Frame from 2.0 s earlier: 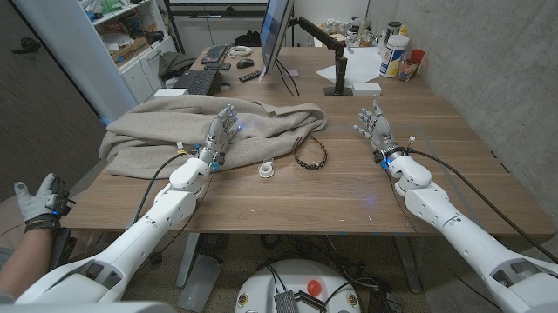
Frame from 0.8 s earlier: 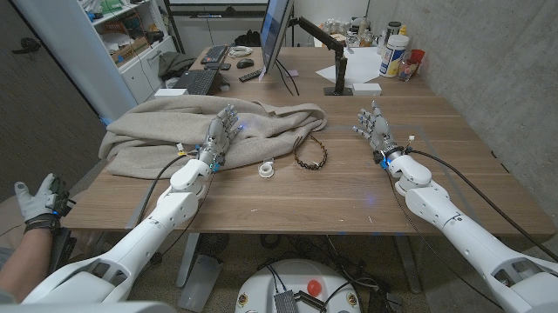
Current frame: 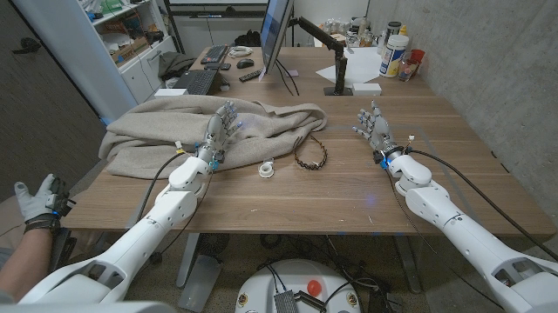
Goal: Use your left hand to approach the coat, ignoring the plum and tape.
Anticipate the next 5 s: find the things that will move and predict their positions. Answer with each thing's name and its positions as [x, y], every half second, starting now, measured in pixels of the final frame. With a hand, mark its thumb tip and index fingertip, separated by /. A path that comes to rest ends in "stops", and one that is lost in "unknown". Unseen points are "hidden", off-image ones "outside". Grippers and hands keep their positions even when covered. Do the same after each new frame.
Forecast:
left robot hand: [228, 101]/[233, 104] [228, 100]/[233, 103] [226, 99]/[230, 103] [225, 98]/[228, 102] [223, 97]/[226, 100] [222, 95]/[223, 99] [221, 93]/[222, 98] [221, 92]/[220, 97] [222, 91]/[219, 94] [224, 90]/[220, 91] [227, 90]/[223, 88]

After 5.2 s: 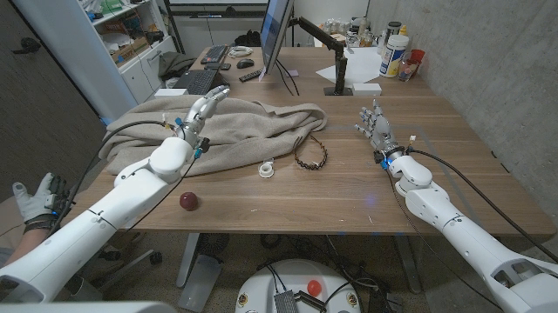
left robot hand: [228, 90]/[225, 87] [233, 90]/[227, 85] [236, 92]/[228, 87] [239, 95]/[230, 88] [238, 100]/[231, 91] [238, 105]/[232, 95] [238, 107]/[233, 97] [239, 110]/[232, 98] [240, 111]/[233, 98] [237, 111]/[230, 97] [232, 110]/[225, 96]

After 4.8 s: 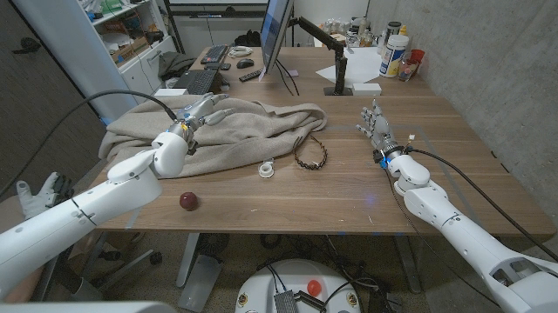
robot's left hand: [234, 103] [231, 101] [222, 104] [227, 105] [228, 101] [229, 99] [231, 100] [231, 101] [227, 106] stops

